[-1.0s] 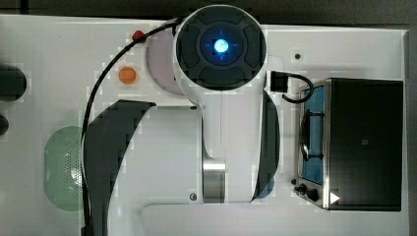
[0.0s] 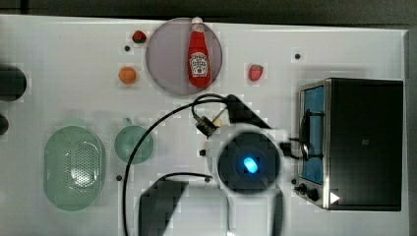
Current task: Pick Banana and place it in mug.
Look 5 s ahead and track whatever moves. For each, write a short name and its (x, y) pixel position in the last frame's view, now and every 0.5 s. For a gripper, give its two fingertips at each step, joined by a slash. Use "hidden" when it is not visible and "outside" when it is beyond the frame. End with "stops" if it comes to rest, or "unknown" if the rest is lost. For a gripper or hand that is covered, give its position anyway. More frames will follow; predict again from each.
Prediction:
peeled yellow banana: (216, 134) hidden hidden hidden hidden hidden (225, 119) hidden (130, 149) (135, 145) (139, 147)
gripper: (239, 157)/(210, 132) (233, 160)/(205, 152) (232, 147)/(206, 142) (225, 153)/(207, 150) (219, 145)/(209, 143) (227, 144)/(214, 142) (232, 135)/(217, 132) (174, 159)/(158, 155) (132, 163)/(118, 159) (132, 154)/(121, 149) (142, 154)/(123, 142)

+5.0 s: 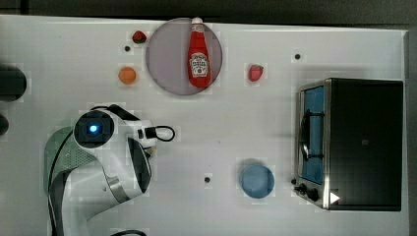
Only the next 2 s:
gripper: (142, 155)/(122, 142) (139, 153)/(114, 137) (156, 143)/(129, 120) (235, 147)/(211, 105) (266, 160)/(242, 119)

